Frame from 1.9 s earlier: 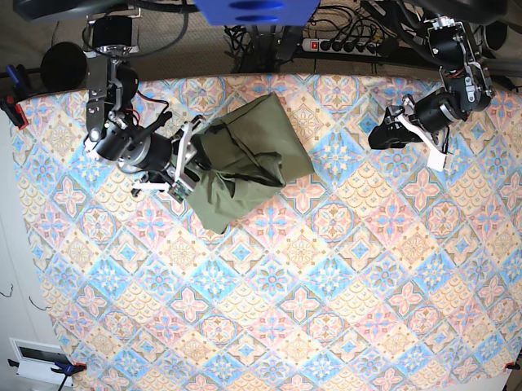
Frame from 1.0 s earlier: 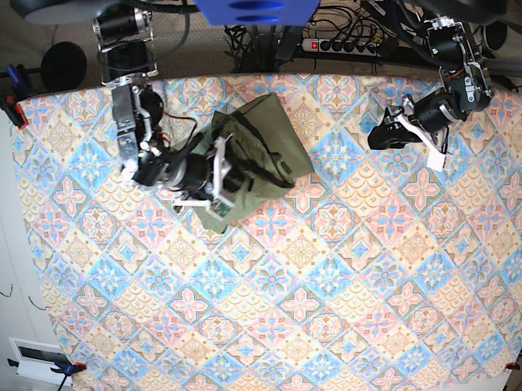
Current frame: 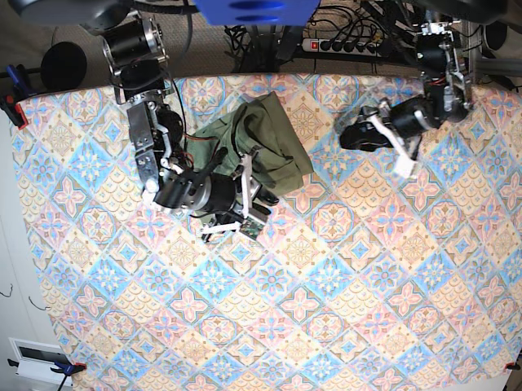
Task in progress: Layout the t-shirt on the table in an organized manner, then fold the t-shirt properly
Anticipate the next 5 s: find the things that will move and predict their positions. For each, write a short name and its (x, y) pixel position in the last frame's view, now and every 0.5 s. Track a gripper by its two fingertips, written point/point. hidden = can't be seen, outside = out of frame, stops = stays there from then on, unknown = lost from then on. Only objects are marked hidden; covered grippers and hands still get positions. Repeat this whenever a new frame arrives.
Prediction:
robot's left gripper: (359, 140)/(343, 137) (286, 130)/(271, 119) (258, 127)/(235, 107) (250, 115)/(243, 111) (255, 108)/(254, 107) (275, 97)/(274, 96) (321, 102)/(308, 96) (289, 81)/(288, 81) (281, 104)/(280, 103) (289, 138)/(288, 138) (276, 198)/(275, 198)
robot's right gripper: (267, 193)/(261, 202) (219, 203)/(213, 211) (218, 204)/(211, 212) (218, 204)/(211, 212) (218, 204)/(211, 212) (219, 200)/(212, 207) (221, 198)/(215, 205) (228, 214)/(221, 222) (235, 214)/(230, 222) (200, 198)/(195, 206) (181, 167)/(176, 176)

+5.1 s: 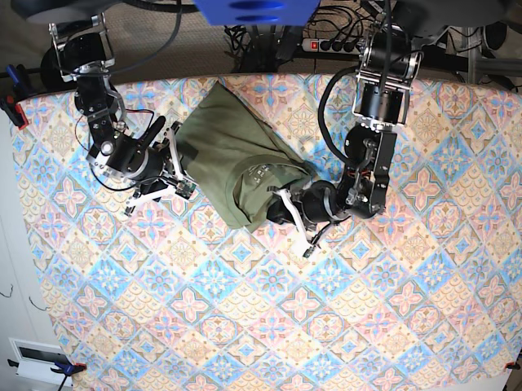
olive green t-shirt: (238, 159) (241, 160) (241, 160) (232, 167) stops
robot's left gripper: (272, 207)/(272, 207) (314, 182)/(313, 182) (294, 159)/(293, 158) (255, 182)/(255, 182) (271, 220)/(270, 220) (338, 190)/(337, 190) (345, 166)/(345, 166) (301, 195)/(287, 190) (281, 197)/(267, 191) (269, 202)/(256, 196) (259, 196)/(248, 190)
robot's right gripper: (174, 172)/(169, 180) (191, 154)/(191, 154) (212, 150)/(212, 150) (208, 154)/(208, 154) (245, 161)/(245, 161) (251, 195)/(251, 195) (252, 193)/(252, 193) (241, 209)/(241, 209) (240, 203)/(240, 203) stops

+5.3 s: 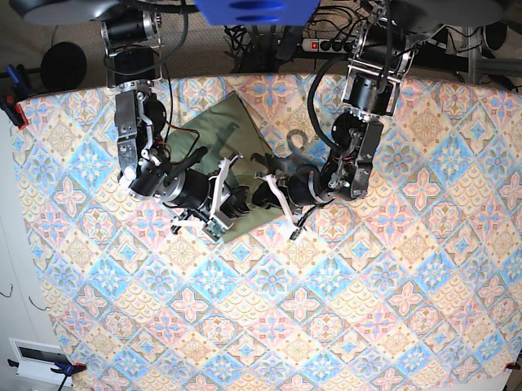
olive green t-shirt: (229, 168) (242, 178) (243, 178) (246, 178) (246, 178) (245, 178) (216, 186) (186, 194) (162, 200) stops
robot's left gripper: (255, 196)/(254, 195) (293, 217)/(292, 216) (295, 207)/(294, 207) (327, 212)/(317, 213) (359, 198)/(354, 200) (362, 197)/(357, 198) (361, 194)/(356, 196) (361, 194)/(356, 196) (363, 195)/(358, 195) (370, 148)/(369, 148) (409, 79)/(408, 79)
robot's right gripper: (241, 203)/(240, 203) (232, 207)/(232, 207) (234, 203)/(233, 203) (263, 183)/(263, 184) (282, 181)/(282, 181) (282, 180)/(282, 180) (226, 204)/(226, 204) (188, 226)/(188, 226) (171, 226)/(171, 226) (119, 164)/(119, 164) (80, 66)/(80, 66)

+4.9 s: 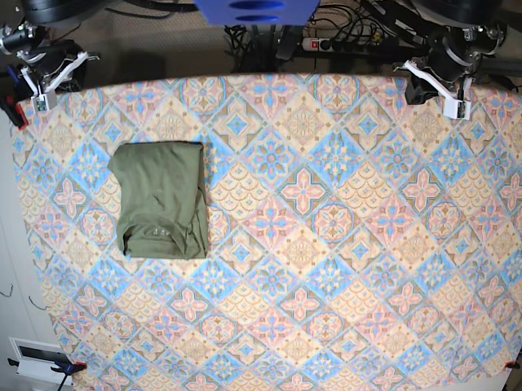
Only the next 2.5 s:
robot's left gripper: (404, 97)/(403, 97) (419, 38)/(418, 38) (367, 20)/(366, 20) (340, 16)/(339, 16) (318, 25)/(318, 25) (315, 30)/(315, 30)
robot's right gripper: (82, 84)/(82, 84) (82, 15)/(82, 15) (139, 7)/(139, 7) outside (210, 16)/(209, 16) (231, 15)/(231, 15)

